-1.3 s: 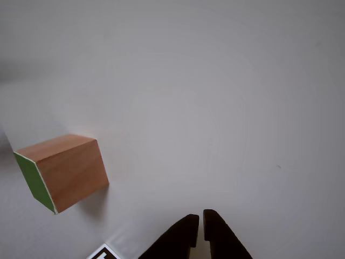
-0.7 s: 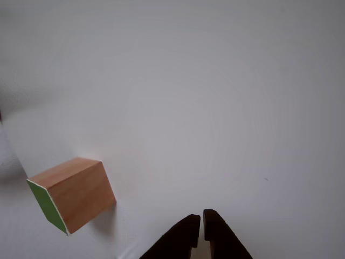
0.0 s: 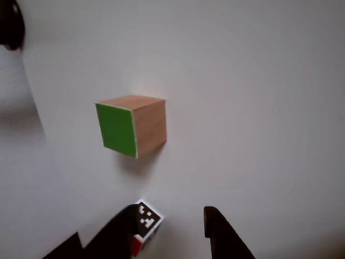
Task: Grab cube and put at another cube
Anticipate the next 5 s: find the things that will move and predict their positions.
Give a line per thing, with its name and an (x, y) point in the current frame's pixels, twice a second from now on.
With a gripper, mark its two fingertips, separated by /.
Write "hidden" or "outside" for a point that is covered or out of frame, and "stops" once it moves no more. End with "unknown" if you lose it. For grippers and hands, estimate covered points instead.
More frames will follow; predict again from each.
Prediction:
wooden block with green face: (133, 124) (129, 155) (143, 173) (145, 194) (147, 212) (148, 212) (148, 212) (147, 211) (140, 206) (144, 168) (153, 144)
black robot gripper: (135, 205)/(209, 207) (60, 214)/(209, 206) (45, 218)/(209, 207) (63, 214)/(209, 207) (78, 211)/(210, 207) (81, 210)/(210, 207) (81, 210)/(210, 207) (81, 210)/(210, 207) (68, 213)/(209, 207) (47, 218)/(209, 207) (76, 218)/(208, 208)

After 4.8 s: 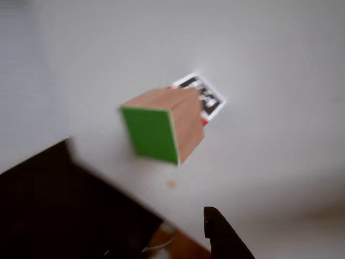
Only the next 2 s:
wooden block with green face: (164, 123) (136, 176) (108, 229) (29, 256) (31, 258)
black robot gripper: (46, 218)/(209, 207) (121, 217)/(208, 209) (196, 216)/(208, 210) stops

